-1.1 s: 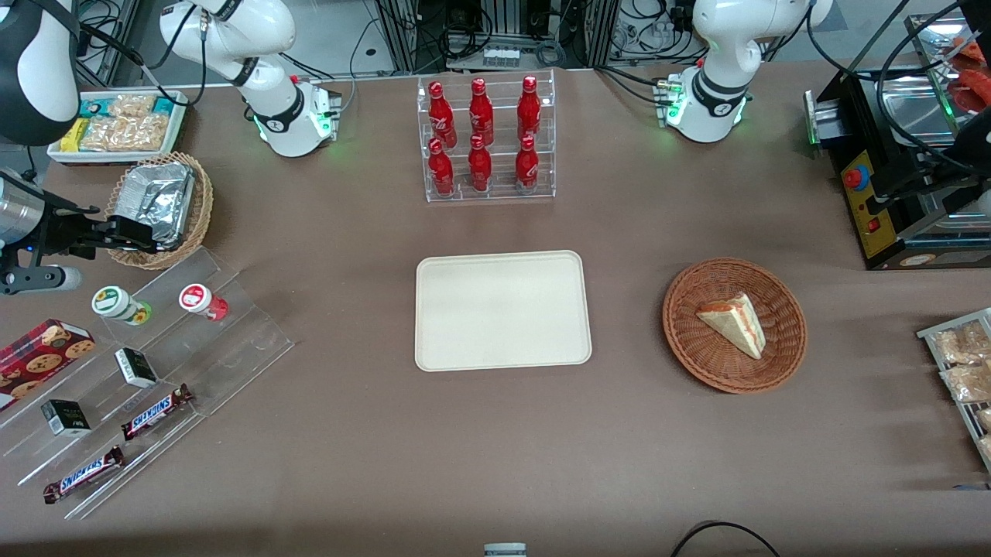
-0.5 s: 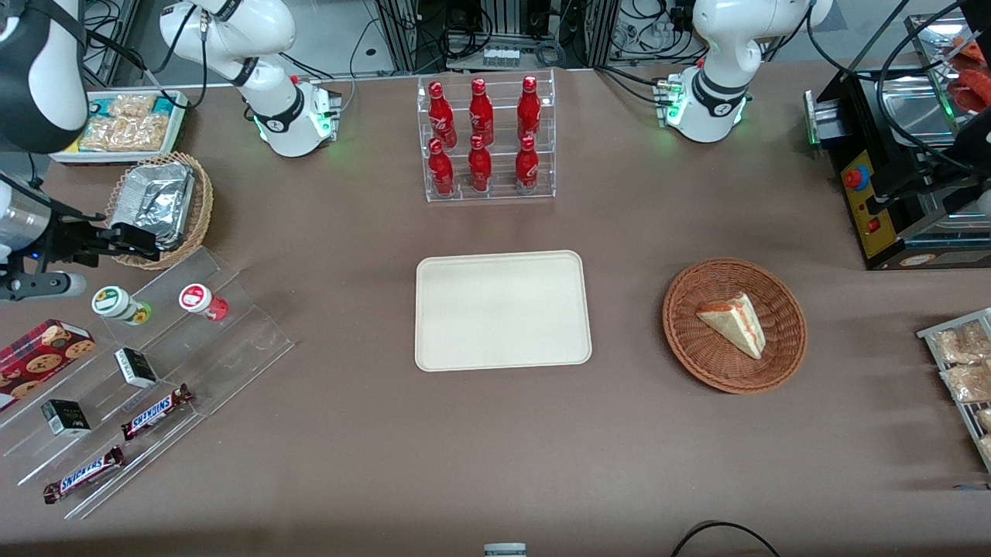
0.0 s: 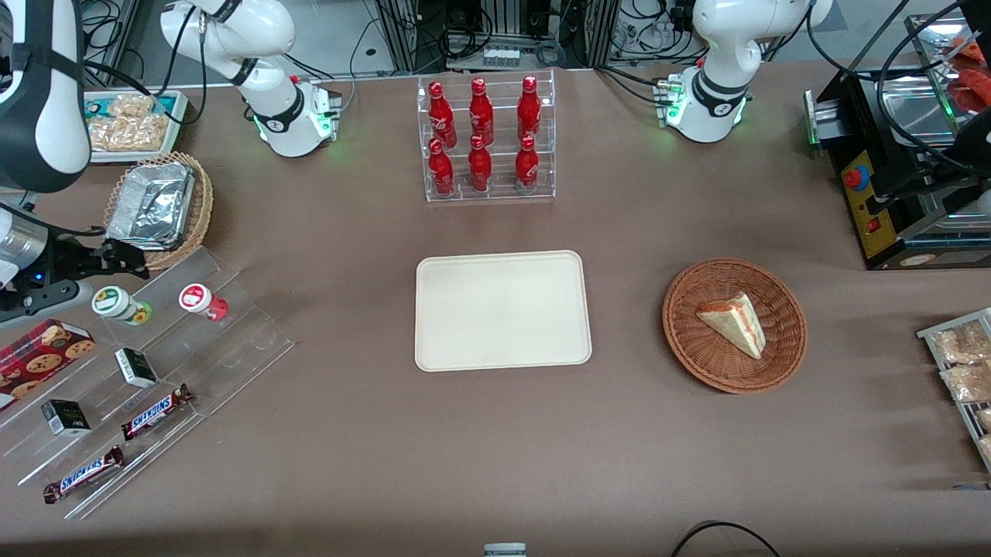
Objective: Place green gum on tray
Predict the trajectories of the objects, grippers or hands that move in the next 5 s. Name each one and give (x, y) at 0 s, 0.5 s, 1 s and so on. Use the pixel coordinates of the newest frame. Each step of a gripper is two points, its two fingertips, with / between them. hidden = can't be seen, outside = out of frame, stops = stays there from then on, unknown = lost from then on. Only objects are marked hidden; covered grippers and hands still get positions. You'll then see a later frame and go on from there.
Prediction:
green gum container with white lid: (121, 305) (121, 305) (121, 305) (121, 305) (121, 305) (151, 301) (200, 296) (249, 290) hidden hidden hidden
gripper: (93, 293)/(146, 275) (69, 309)/(116, 277) (70, 315)/(115, 283) (82, 321)/(125, 290) (103, 318)/(129, 300) (100, 312)/(126, 293) (133, 309)/(158, 289) (220, 297)/(247, 283) (331, 280)/(360, 274) (418, 281)/(446, 282) (462, 293)/(488, 296)

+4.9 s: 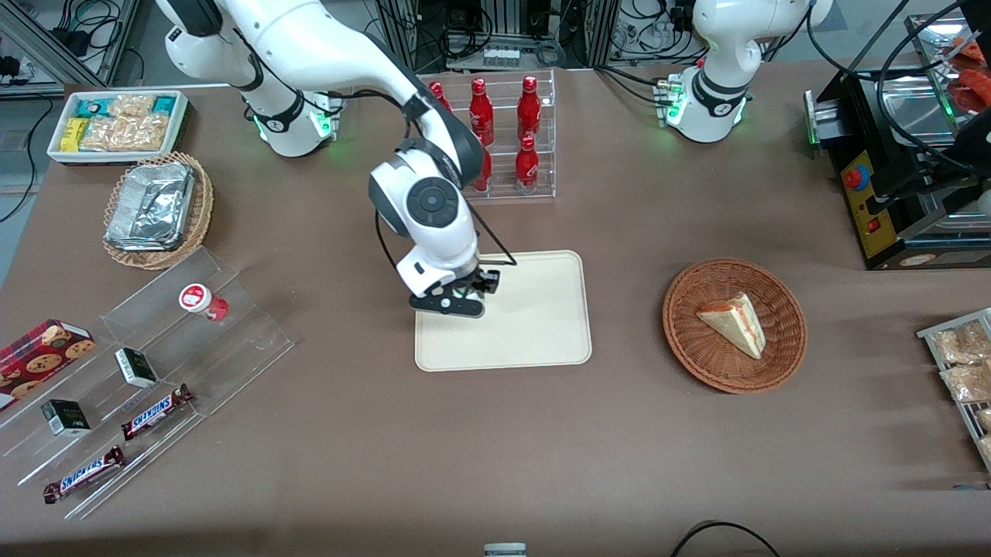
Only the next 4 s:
gripper: (455, 291)/(482, 294) (476, 297)/(501, 301) (480, 304)/(505, 307) (472, 305)/(512, 310) (469, 307)/(510, 311) (419, 296)/(466, 294) (348, 300)/(399, 289) (250, 302)/(301, 295) (154, 282)/(206, 278)

